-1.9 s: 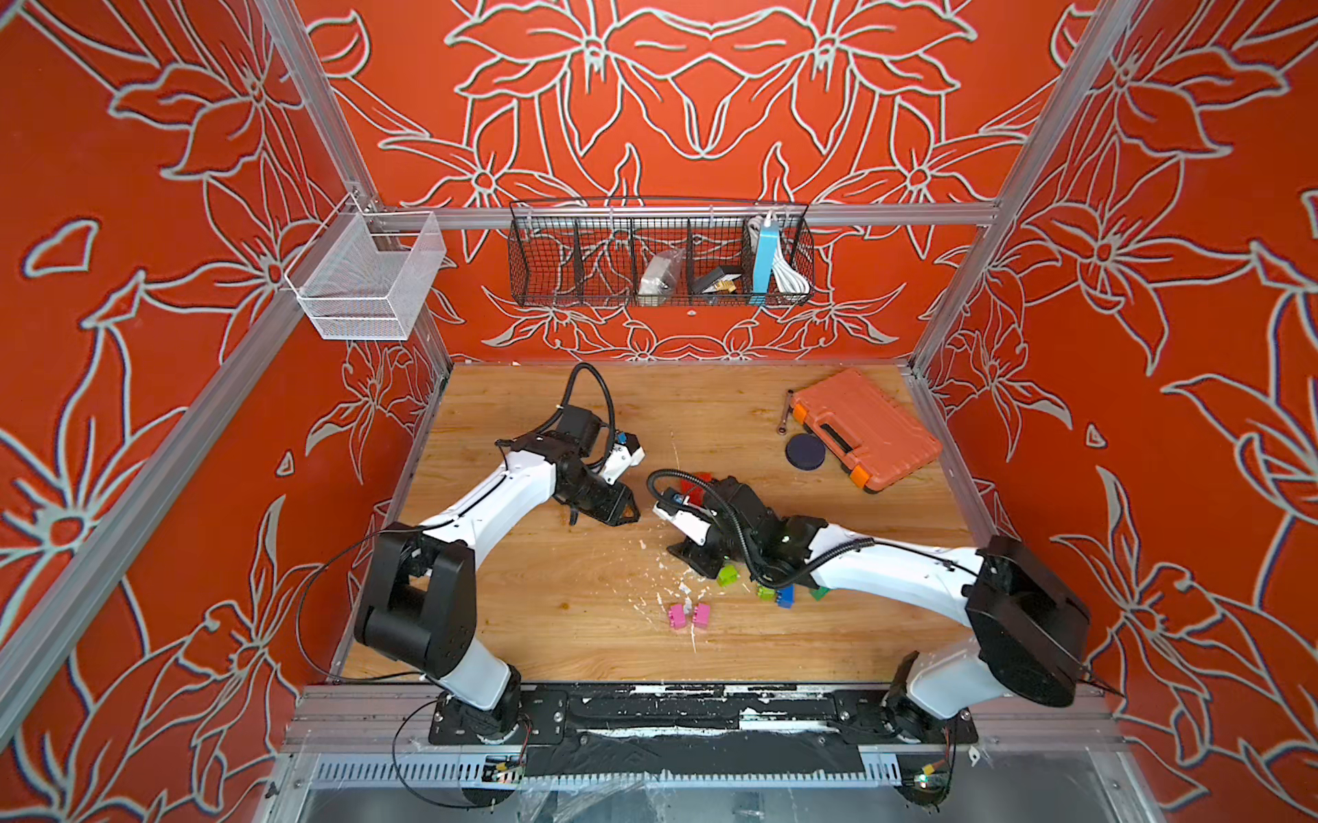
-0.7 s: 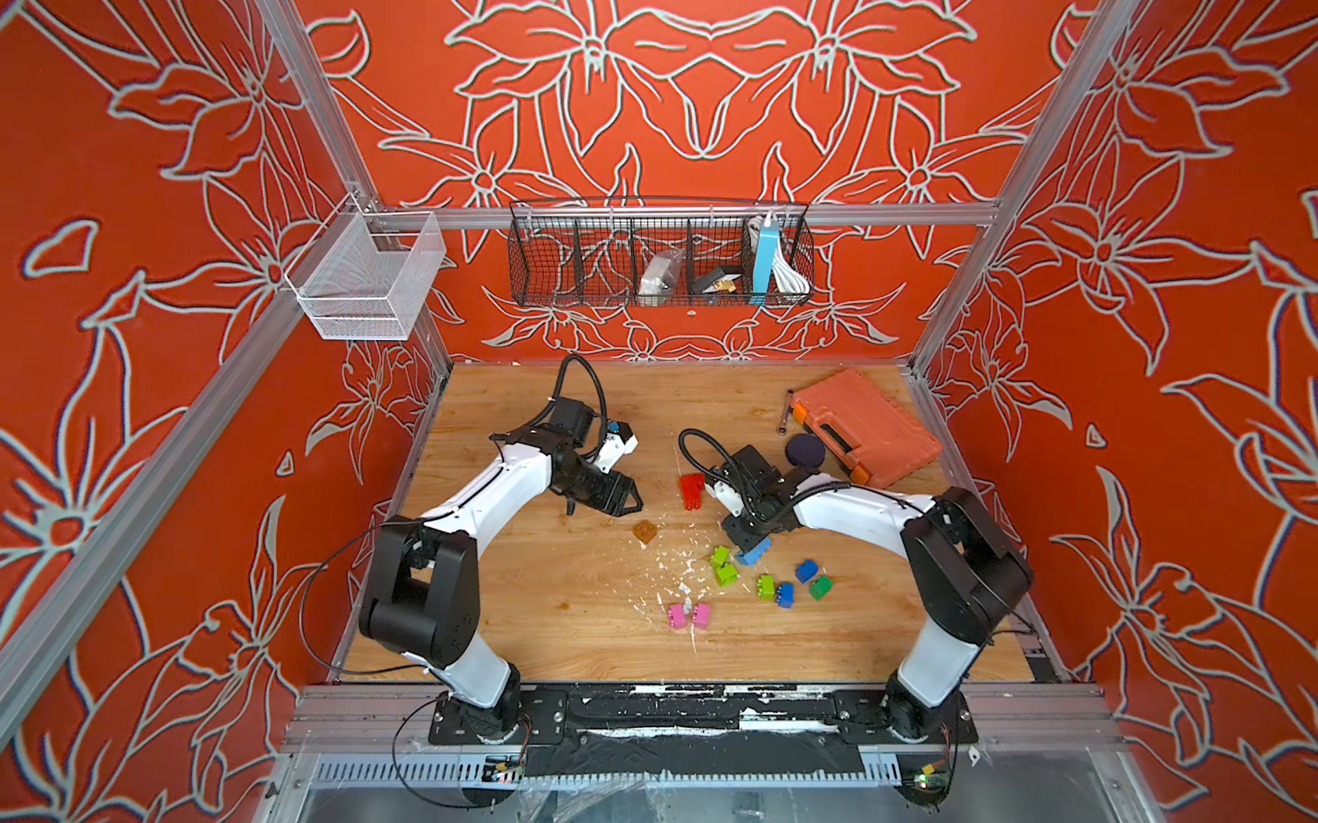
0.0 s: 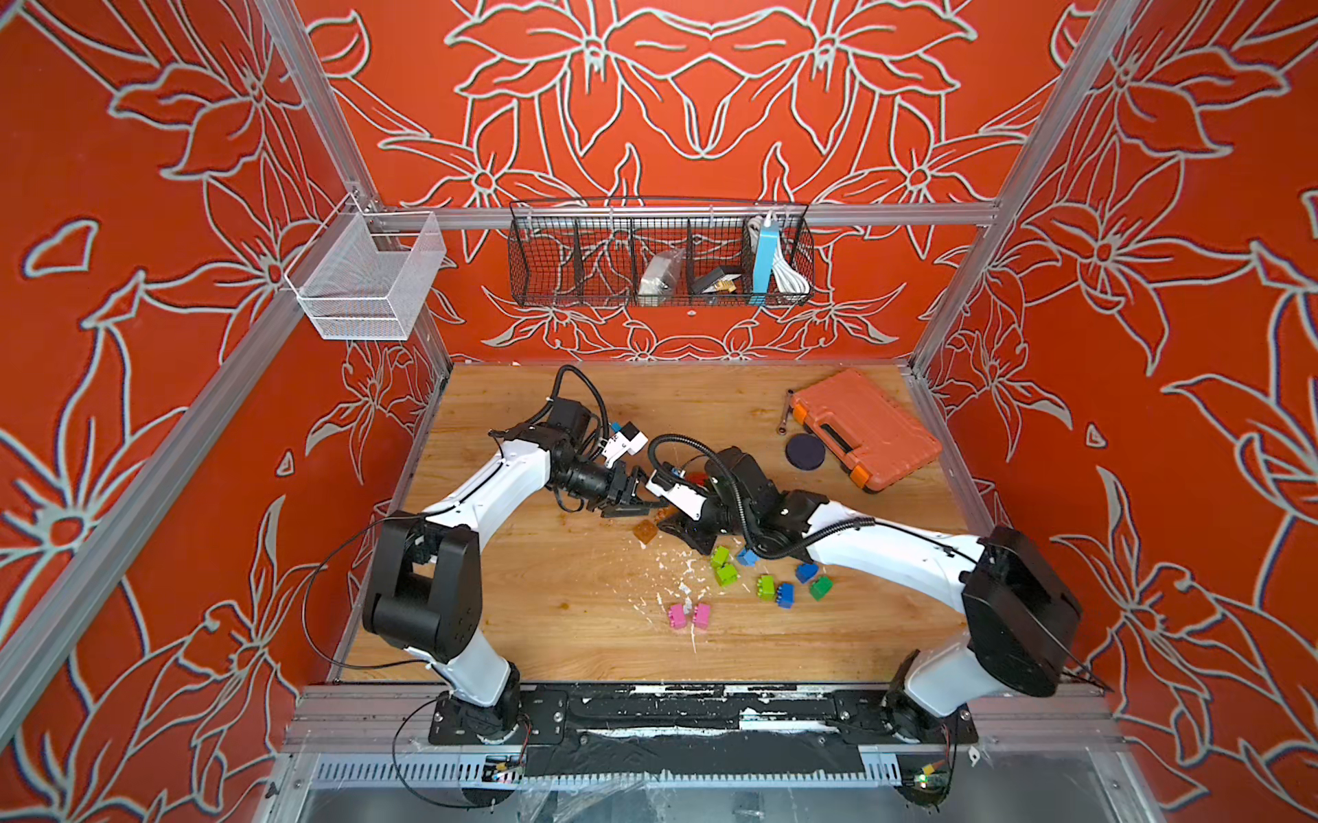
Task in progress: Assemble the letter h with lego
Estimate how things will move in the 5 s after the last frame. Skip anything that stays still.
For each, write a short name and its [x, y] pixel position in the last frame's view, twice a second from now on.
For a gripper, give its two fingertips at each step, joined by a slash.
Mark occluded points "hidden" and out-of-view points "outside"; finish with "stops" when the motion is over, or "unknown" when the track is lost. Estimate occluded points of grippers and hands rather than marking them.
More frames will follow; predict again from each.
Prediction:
left gripper: [653, 514]/[657, 500] [646, 516]/[652, 505] [648, 530]/[659, 519] [640, 538]/[654, 526] [639, 539]/[655, 527] [642, 537]/[658, 525] [643, 539]/[659, 525] [641, 536]/[657, 523] [624, 513]/[638, 500] [613, 518]/[625, 506] [631, 534]/[642, 527]
right gripper: [657, 527]/[665, 514] [643, 518]/[653, 508] [668, 543]/[682, 531] [697, 544]/[711, 535] [701, 547]/[715, 537] [704, 546]/[718, 535] [722, 537]/[720, 517] [709, 518]/[703, 494] [687, 502]/[682, 479] [683, 506]/[676, 483] [688, 518]/[680, 501]

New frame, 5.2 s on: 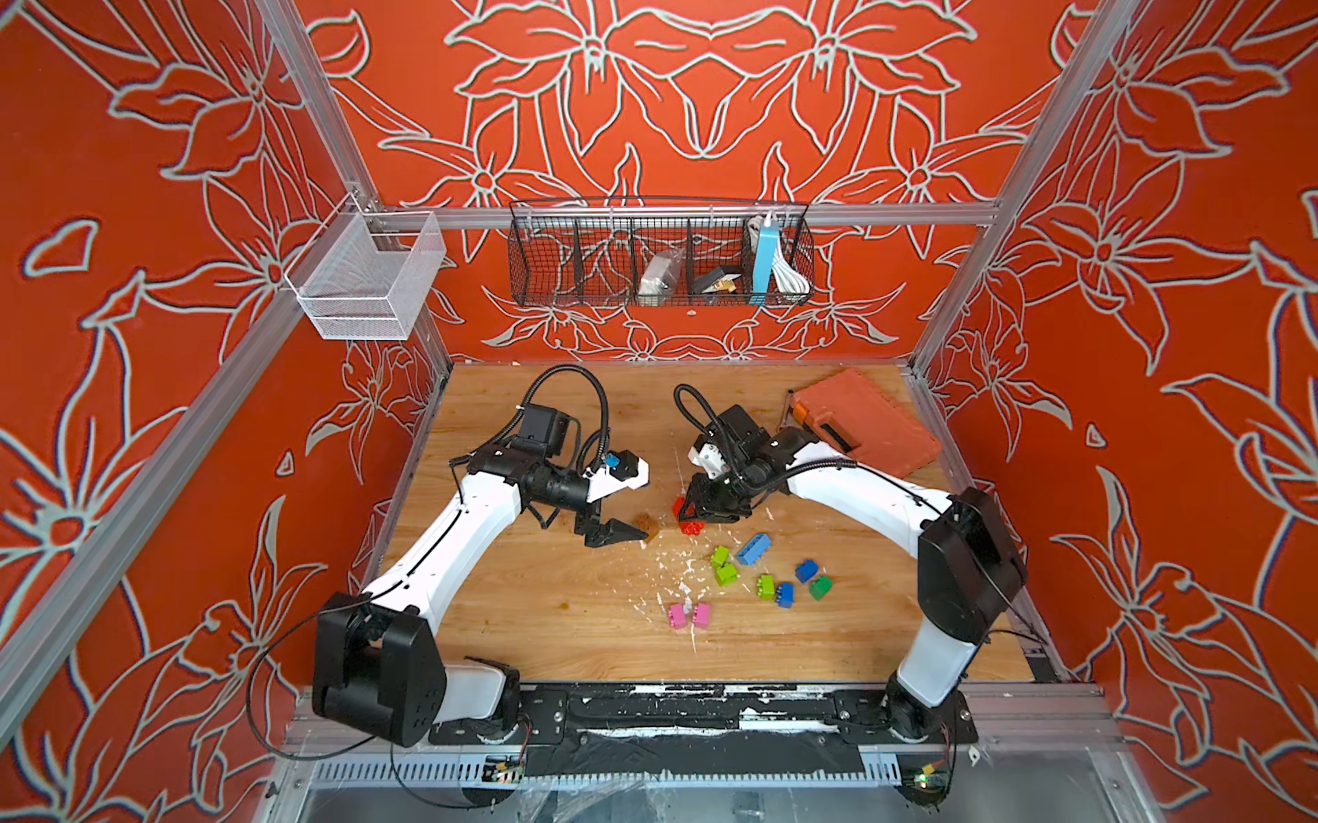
red lego assembly: [688, 514] [688, 541] [682, 545] [683, 548] [682, 551] [681, 543] [679, 542] [675, 541] [663, 508] [659, 523] [660, 526]
left gripper: [638, 541]/[649, 535] [651, 566]/[663, 560] [659, 558]/[671, 547] [664, 560]/[674, 549] [673, 562]/[678, 549] [673, 559]/[675, 547] [672, 558]/[674, 547] [657, 562]/[665, 551] [597, 514]/[607, 502] [558, 506]/[562, 471] [554, 505]/[555, 470]
right gripper: [690, 523]/[682, 508] [694, 543]/[686, 531] [690, 547]/[682, 535] [692, 550]/[686, 538] [694, 553]/[692, 541] [695, 563]/[697, 546] [684, 554]/[689, 539] [673, 545]/[682, 533] [665, 514]/[657, 500] [667, 527]/[649, 512] [665, 529]/[646, 513]

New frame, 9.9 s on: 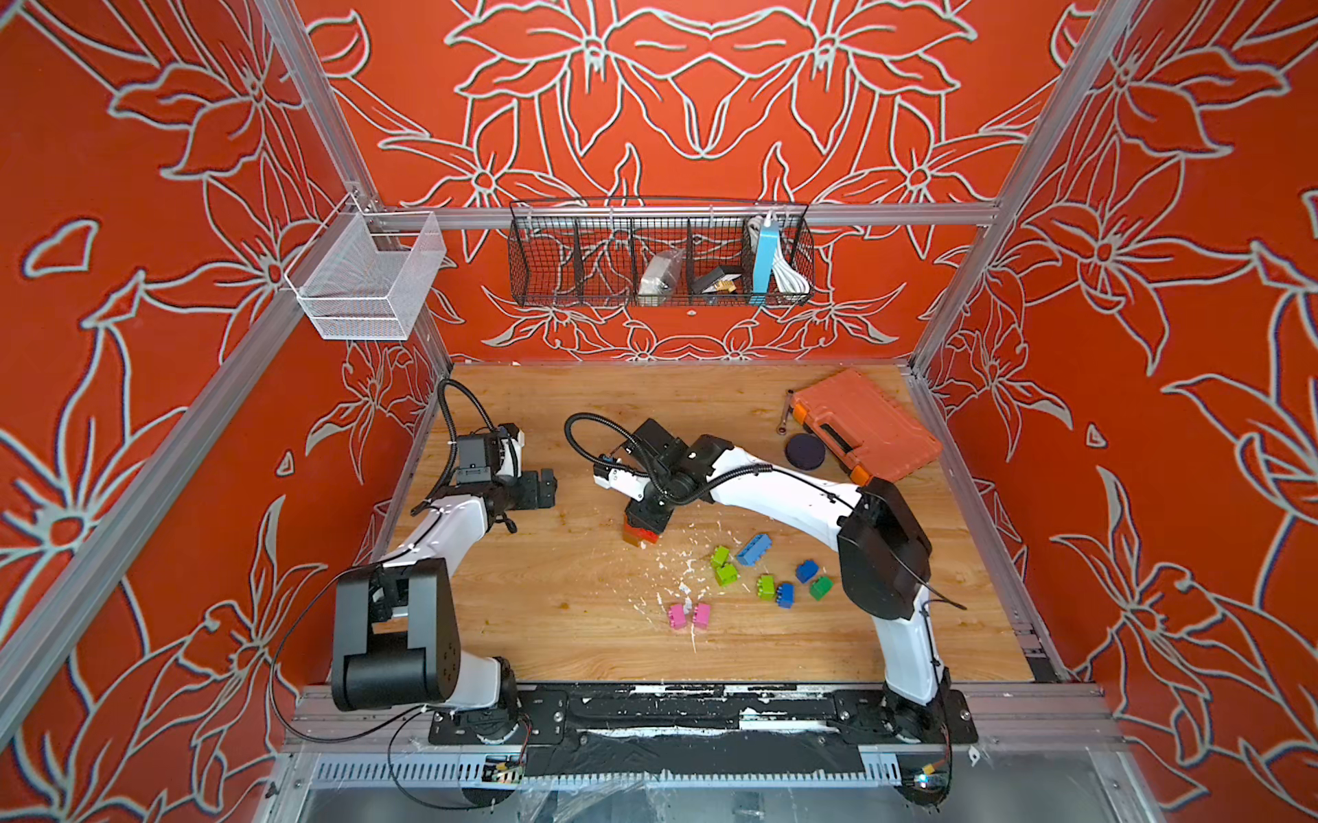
red lego assembly: [643, 529] [641, 530] [640, 531] [640, 531] [667, 512] [711, 479] stops
orange-brown lego brick: [634, 533] [633, 533] [632, 533] [632, 533] [658, 514] [702, 484] [701, 484] hidden hidden [700, 484] [700, 484]
left gripper: [554, 506]/[554, 471] [554, 506]/[555, 473] [554, 506]/[556, 473] [554, 506]/[556, 473] [554, 506]/[556, 474] [554, 506]/[556, 475] [554, 508]/[556, 475] [556, 508]/[558, 477] [558, 508]/[560, 479] [562, 506]/[568, 484] [577, 506]/[585, 492]
right gripper: [651, 533]/[630, 518] [648, 533]/[626, 518] [647, 533]/[624, 518] [647, 533]/[624, 518] [672, 513]/[651, 499] [715, 479]/[696, 467] [713, 479]/[695, 467] [703, 490]/[683, 470] [702, 492]/[681, 468] [752, 518]/[733, 490] [733, 619]/[711, 601]

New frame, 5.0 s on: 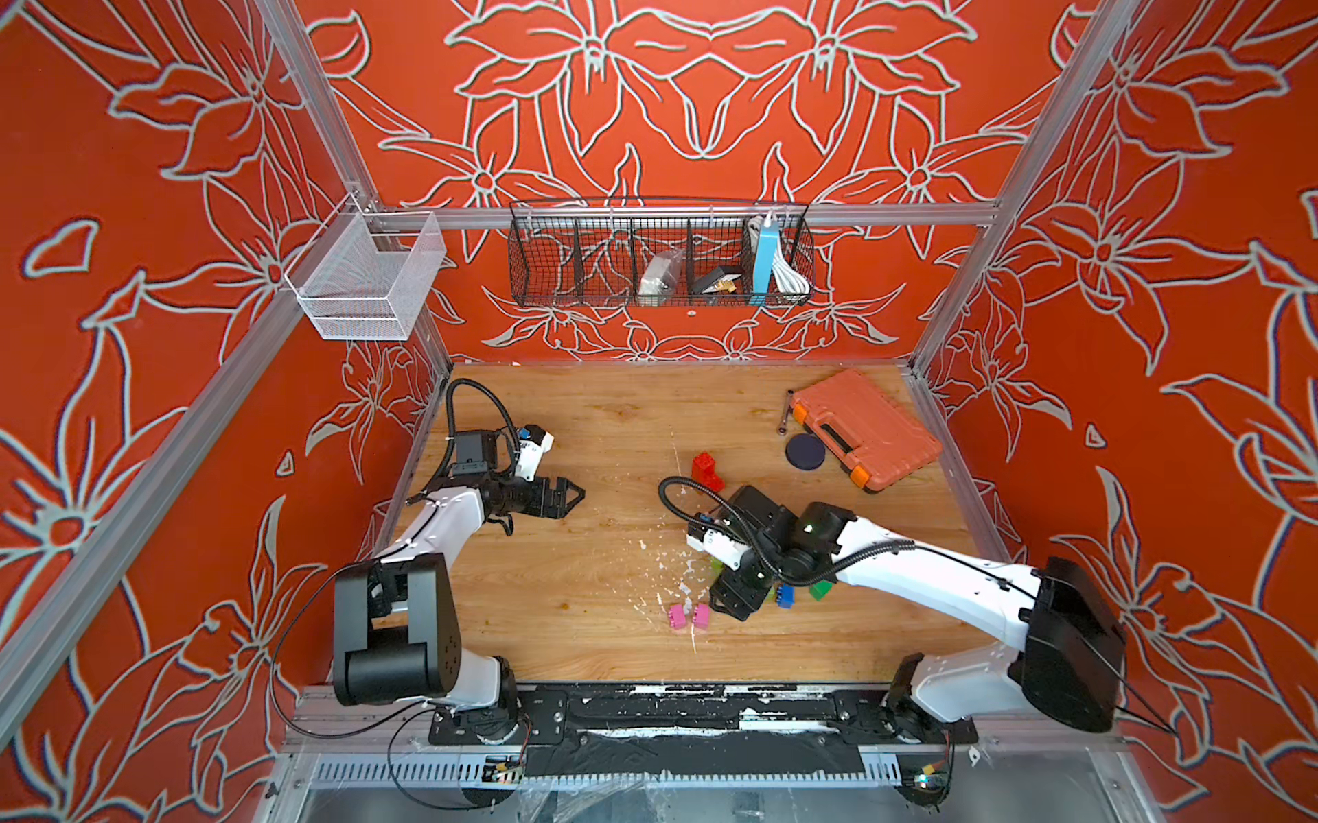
pink lego brick: [700, 613] hidden hidden hidden hidden hidden [636, 514] hidden hidden [618, 535] [618, 535]
pink lego brick: [675, 615] [675, 615] [675, 615] [675, 615] [675, 615] [675, 615] [675, 615] [675, 615] [675, 614] [669, 597] [647, 542]
left gripper: [577, 506]/[585, 492] [579, 506]/[589, 492] [611, 512]/[620, 499] [638, 513]/[646, 502] [639, 511]/[647, 499] [637, 514]/[644, 499] [631, 522]/[638, 510] [617, 538]/[629, 528] [613, 540]/[626, 528] [620, 529]/[631, 518] [636, 537]/[644, 522]
right gripper: [733, 619]/[711, 601] [721, 640]/[698, 625] [699, 600]/[684, 583] [679, 565]/[670, 547] [664, 550]/[659, 535] [649, 535]/[649, 522] [643, 549]/[653, 536] [680, 615]/[671, 600] [679, 630]/[677, 604] [673, 609]/[672, 589] [649, 551]/[652, 537]

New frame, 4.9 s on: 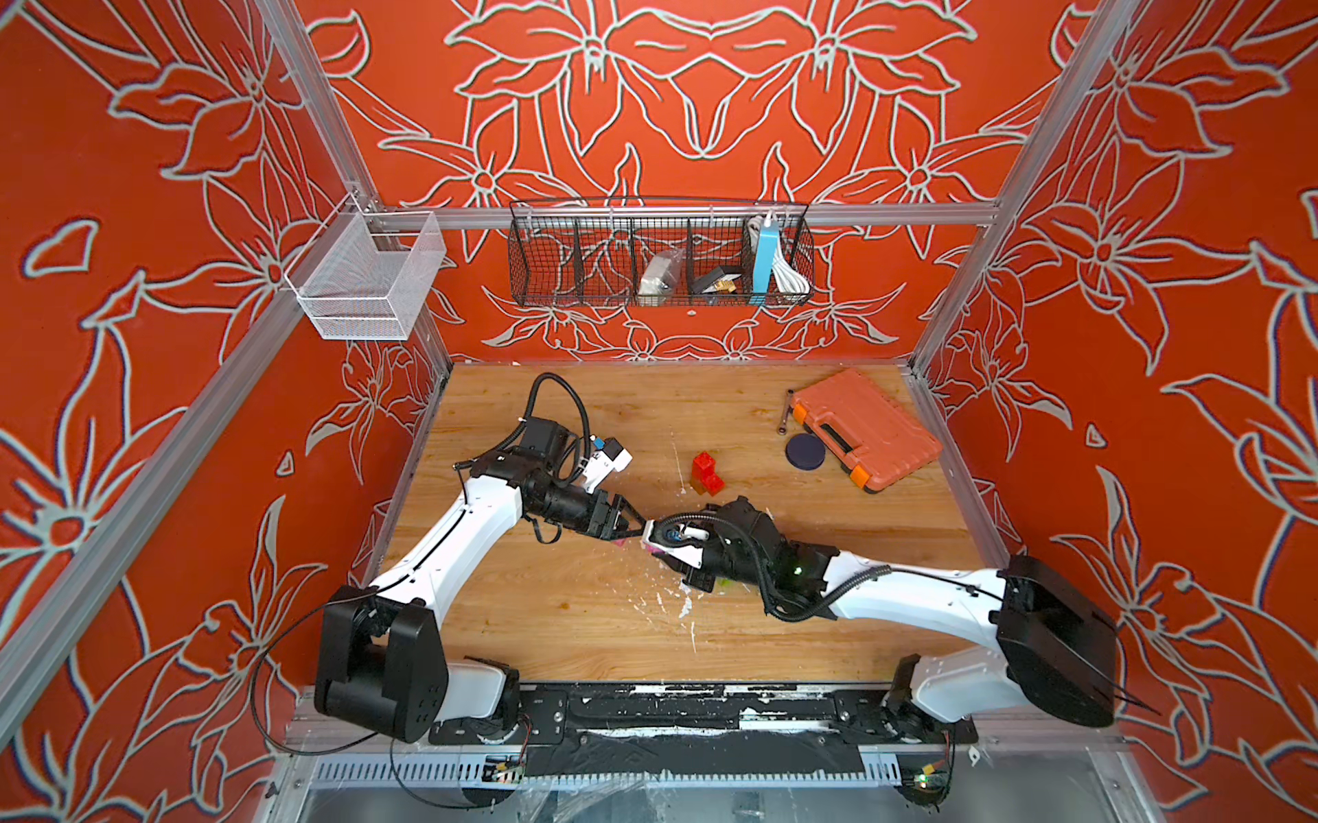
pink lego brick: [653, 547] [626, 523] [624, 527] [622, 532] hidden hidden hidden hidden hidden hidden hidden
left gripper: [636, 537]/[645, 523] [632, 535]/[640, 521] [624, 539]/[635, 525] [615, 542]/[629, 530] [613, 541]/[628, 530] [612, 539]/[628, 529] [612, 541]/[628, 529] [612, 541]/[628, 529] [613, 542]/[629, 530] [618, 550]/[635, 537] [606, 527]/[621, 515]
right gripper: [655, 558]/[657, 543] [626, 525]/[632, 514] [642, 542]/[653, 526] [658, 558]/[673, 537] [668, 561]/[684, 538] [678, 560]/[692, 537] [681, 560]/[694, 537] [682, 560]/[696, 537] [701, 534]/[696, 509] [708, 505]/[691, 482] [708, 496]/[691, 474]

